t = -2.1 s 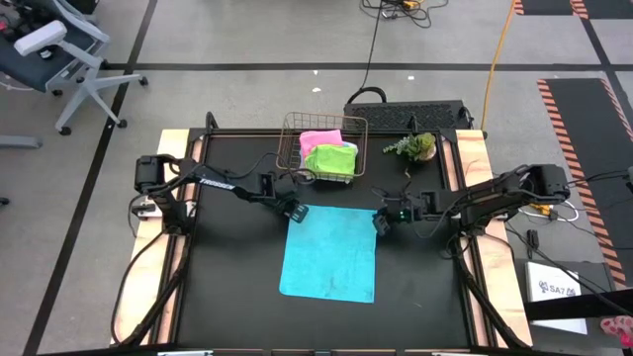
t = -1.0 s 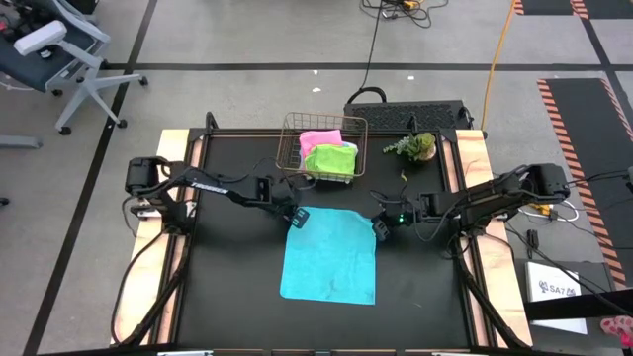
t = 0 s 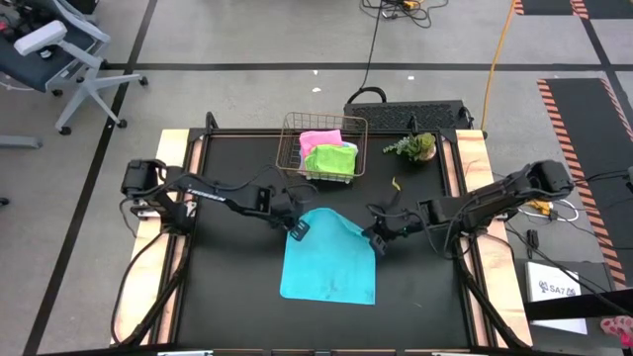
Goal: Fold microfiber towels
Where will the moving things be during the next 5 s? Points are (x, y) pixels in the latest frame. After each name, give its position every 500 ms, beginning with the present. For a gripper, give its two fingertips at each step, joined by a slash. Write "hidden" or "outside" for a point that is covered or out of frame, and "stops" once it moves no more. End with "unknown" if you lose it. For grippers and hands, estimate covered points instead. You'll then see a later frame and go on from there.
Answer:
turquoise microfiber towel: (328, 259) (329, 268) (330, 275) (330, 279) (330, 281) stops
left gripper: (296, 225)/(294, 222) (292, 246)/(291, 243) (289, 267)/(289, 263) (287, 284)/(288, 280) (286, 293)/(288, 290) (283, 303)/(286, 299) (278, 308)/(287, 300) (287, 294)/(298, 282) (287, 288)/(298, 275) (286, 289)/(296, 276) (284, 292)/(293, 281)
right gripper: (363, 234)/(363, 230) (370, 256)/(370, 252) (376, 276)/(376, 273) (378, 290)/(378, 286) (377, 296)/(377, 293) (376, 300)/(376, 295) (372, 296)/(370, 288) (369, 286)/(364, 276) (370, 278)/(364, 264) (370, 277)/(364, 264) (370, 281)/(365, 270)

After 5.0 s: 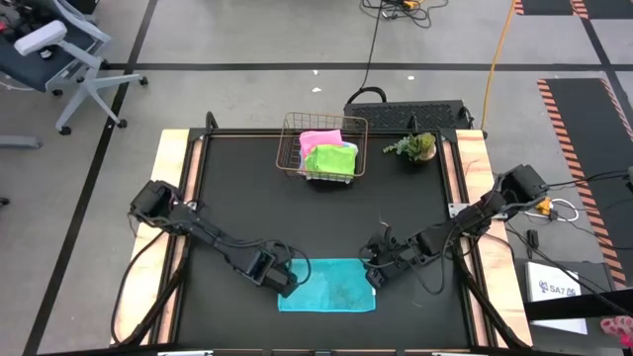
turquoise microfiber towel: (326, 285) (327, 282) (328, 269) (332, 256) (340, 248) stops
left gripper: (284, 292)/(293, 281) (288, 286)/(291, 282) (293, 270)/(295, 266) (298, 257)/(299, 253) (301, 254)/(302, 249) (301, 252)/(303, 245) (300, 252)/(303, 242) (300, 249)/(301, 237) (300, 246)/(300, 233) (299, 247)/(300, 234) (295, 261)/(299, 247)
right gripper: (370, 281)/(365, 270) (368, 278)/(366, 274) (366, 266)/(364, 262) (367, 255)/(365, 251) (374, 246)/(373, 241) (378, 242)/(375, 232) (379, 240)/(376, 227) (379, 240)/(376, 226) (379, 240)/(376, 226) (380, 246)/(377, 233) (382, 252)/(377, 239)

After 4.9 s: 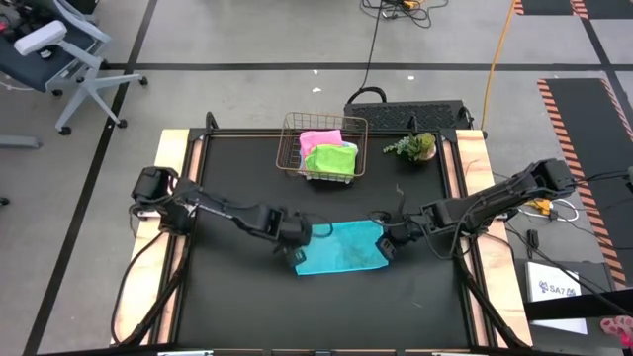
left gripper: (296, 258)/(299, 244) (293, 271)/(298, 258) (296, 255)/(298, 242) (298, 246)/(298, 233) (297, 245)/(296, 233) (298, 243)/(296, 231) (293, 243)/(291, 231) (287, 245)/(285, 233) (284, 243)/(282, 231) (290, 241)/(287, 228) (297, 241)/(293, 229)

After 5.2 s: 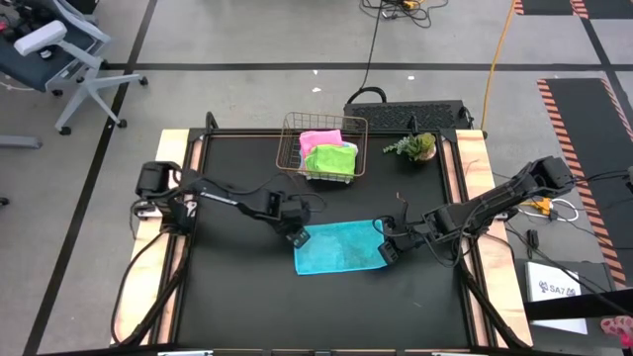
turquoise microfiber towel: (340, 247) (340, 247) (340, 247) (341, 247) (344, 249) (348, 250) (354, 248) (357, 244) (362, 240) (368, 235) (373, 240)
left gripper: (300, 241)/(296, 229) (302, 240)/(297, 230) (301, 239)/(298, 232) (302, 237)/(300, 233) (308, 236)/(306, 232) (314, 235)/(312, 231) (329, 231)/(327, 227) (339, 224)/(337, 220) (346, 217)/(346, 213) (354, 210)/(354, 206) (379, 230)/(379, 226)
right gripper: (382, 252)/(380, 247) (382, 252)/(380, 247) (382, 252)/(380, 247) (382, 252)/(380, 247) (382, 252)/(380, 247) (382, 251)/(380, 246) (382, 252)/(380, 247) (378, 250)/(376, 246) (383, 242)/(381, 238) (391, 233)/(390, 229) (395, 243)/(394, 239)

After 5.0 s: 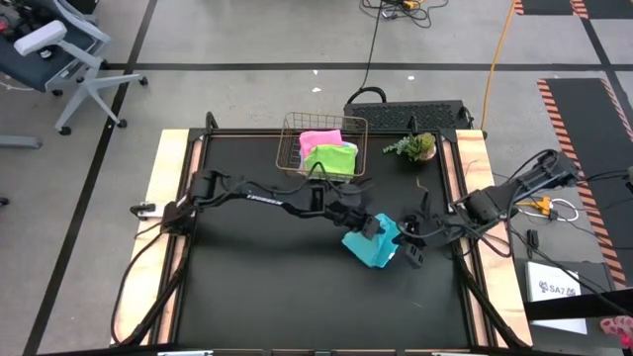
left gripper: (379, 230)/(379, 226) (386, 232)/(385, 228) (390, 235)/(388, 227) (381, 241)/(382, 228) (372, 247)/(374, 234) (364, 252)/(366, 239) (355, 257)/(358, 244) (360, 258)/(362, 246) (364, 258)/(366, 248) (364, 256)/(366, 247) (354, 258)/(355, 246)
right gripper: (395, 243)/(394, 239) (397, 248)/(396, 244) (398, 250)/(397, 245) (397, 248)/(395, 238) (392, 243)/(389, 232) (387, 238)/(383, 226) (382, 233)/(378, 221) (382, 232)/(379, 223) (383, 232)/(381, 225) (379, 225)/(377, 220) (382, 228)/(378, 219)

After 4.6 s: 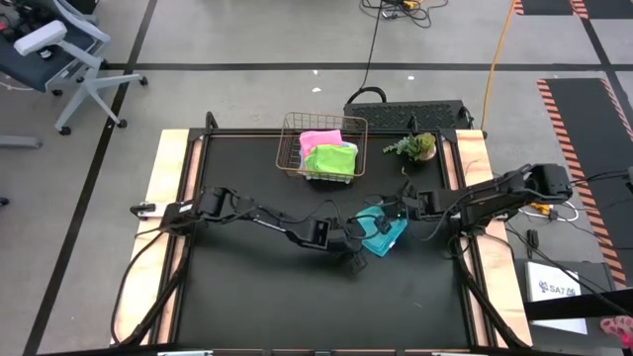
left gripper: (364, 256)/(366, 246) (352, 258)/(354, 246) (343, 253)/(345, 241) (328, 250)/(331, 237) (309, 248)/(313, 235) stops
right gripper: (379, 223)/(377, 219) (383, 229)/(379, 219) (390, 240)/(386, 228) (391, 251)/(388, 238) (389, 260)/(385, 248) (387, 257)/(384, 245) (383, 251)/(381, 242) (381, 251)/(379, 245) (379, 253)/(377, 248) (385, 252)/(383, 245) (393, 251)/(390, 238)

